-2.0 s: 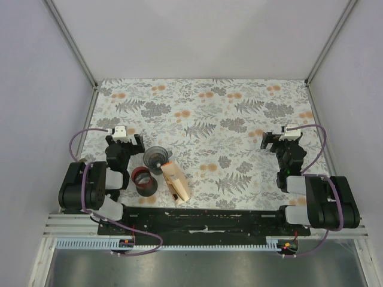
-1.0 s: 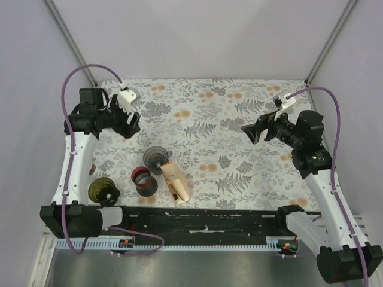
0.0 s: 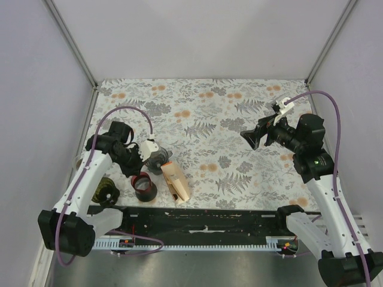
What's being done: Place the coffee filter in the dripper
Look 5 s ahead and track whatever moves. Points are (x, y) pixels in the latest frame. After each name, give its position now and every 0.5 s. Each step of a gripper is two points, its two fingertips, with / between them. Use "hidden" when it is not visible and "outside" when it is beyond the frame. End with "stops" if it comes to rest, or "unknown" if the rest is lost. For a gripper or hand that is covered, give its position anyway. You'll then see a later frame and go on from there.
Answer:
dark carafe with red rim: (144, 187) (135, 160) (166, 116) (185, 129) stops
olive green dripper: (104, 191) (104, 191) (104, 191) (104, 191) (104, 191) (104, 191) (104, 191) (104, 192) (104, 192) (105, 176) (125, 137)
left gripper: (139, 172)/(135, 175) (128, 149)/(123, 153) (157, 106)/(154, 109) (182, 113)/(177, 118) (180, 102)/(171, 122) (122, 151)/(111, 171) (113, 168)/(105, 187) (103, 179)/(97, 189) (97, 183)/(94, 186) (95, 173)/(91, 176) (113, 134)/(109, 138)
right gripper: (254, 149)/(241, 133) (254, 149)/(240, 134) (254, 150)/(240, 135) (253, 149)/(239, 135) (252, 150)/(239, 135) (251, 151)/(237, 136) (236, 139)/(252, 124) (235, 141)/(250, 124) (235, 143)/(249, 124) (228, 144)/(241, 126) (183, 140)/(193, 121)

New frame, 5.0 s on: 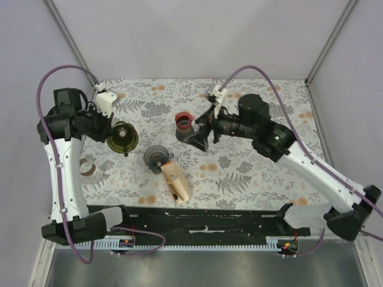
olive green dripper: (122, 138) (148, 137) (159, 132) (165, 126) (172, 119) (179, 113) (181, 111) stops
left gripper: (111, 135)/(107, 139) (138, 129)/(134, 132) (150, 114)/(145, 129) (153, 105)/(148, 127) (152, 103)/(146, 126) (152, 101)/(145, 125) (150, 103)/(144, 127) (148, 106)/(142, 131) (147, 110)/(140, 136) (145, 114)/(138, 140) (144, 117)/(137, 143)
right gripper: (185, 141)/(196, 121) (166, 133)/(164, 115) (168, 127)/(165, 118) (175, 121)/(173, 117) (182, 116)/(180, 111) (188, 111)/(186, 106) (188, 120)/(186, 115) (184, 139)/(182, 133) (179, 157)/(177, 152) (175, 176)/(173, 170) (172, 189)/(170, 183)

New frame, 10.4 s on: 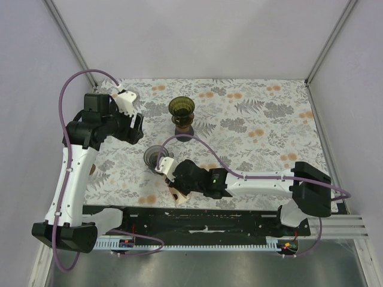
brown paper coffee filter: hidden hidden hidden (177, 183) (177, 180) (185, 156) (195, 130) (198, 112) (200, 105) stops
left gripper: (142, 117)/(136, 143) (142, 117)/(135, 143) (142, 117)/(135, 144) (142, 117)/(135, 144) (143, 118)/(135, 144) (149, 129)/(136, 145) (164, 134)/(148, 145) (178, 120)/(168, 124) (189, 111)/(176, 116) (187, 108)/(174, 114) (179, 104)/(170, 110)
right gripper: (171, 186)/(168, 180) (171, 184)/(169, 179) (171, 183)/(169, 179) (171, 182)/(169, 179) (172, 179)/(171, 177) (187, 156)/(187, 154) (201, 131)/(201, 129) (204, 115)/(205, 113) (205, 109)/(205, 107) stops

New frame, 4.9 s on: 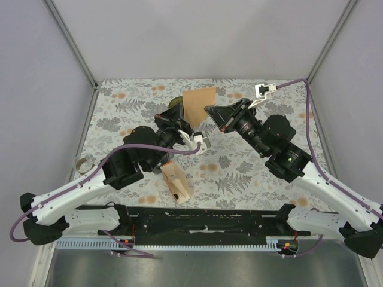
brown paper coffee filter: (198, 106) (199, 105) (197, 105) (188, 97) (181, 95) (193, 129) (193, 146) (187, 137) (180, 128) (168, 111) (161, 109)
left gripper: (181, 105)/(170, 111) (182, 109)/(176, 111) (187, 115)/(184, 114) (184, 104)/(181, 103) (169, 102)/(168, 104) (183, 133)/(182, 136) (183, 137)/(188, 158) (175, 132)/(178, 146) (167, 128)/(168, 133) (161, 114)/(159, 115) (159, 113)/(156, 112)
right gripper: (204, 109)/(205, 106) (206, 108)/(207, 106) (205, 109)/(206, 106) (202, 117)/(208, 108) (210, 140)/(222, 115) (205, 145)/(219, 130) (203, 149)/(207, 145) (202, 148)/(207, 138) (201, 147)/(208, 128) (193, 133)/(201, 121) (178, 123)/(180, 119)

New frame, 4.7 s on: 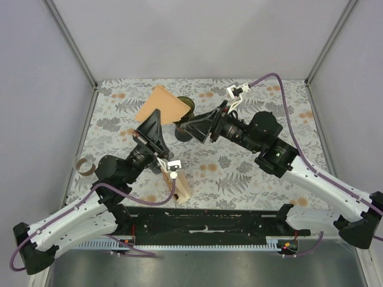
brown paper coffee filter: (162, 107) (160, 111) (160, 109) (159, 108) (159, 108) (161, 107) (170, 115) (186, 140) (188, 158) (189, 170) (189, 172)
left gripper: (160, 111)/(157, 109) (159, 115)/(156, 114) (159, 114)/(156, 112) (158, 113)/(155, 112) (158, 112)/(155, 111) (157, 111)/(155, 112) (162, 120)/(161, 123) (179, 142)/(179, 148) (182, 147)/(183, 162) (183, 160)/(183, 171) (183, 164)/(183, 167)
right gripper: (181, 127)/(184, 123) (175, 119)/(177, 116) (175, 123)/(177, 120) (176, 125)/(179, 122) (179, 127)/(181, 123) (185, 131)/(191, 119) (190, 136)/(199, 114) (187, 141)/(194, 130) (192, 158)/(196, 152) (194, 168)/(197, 164) (194, 169)/(197, 165)

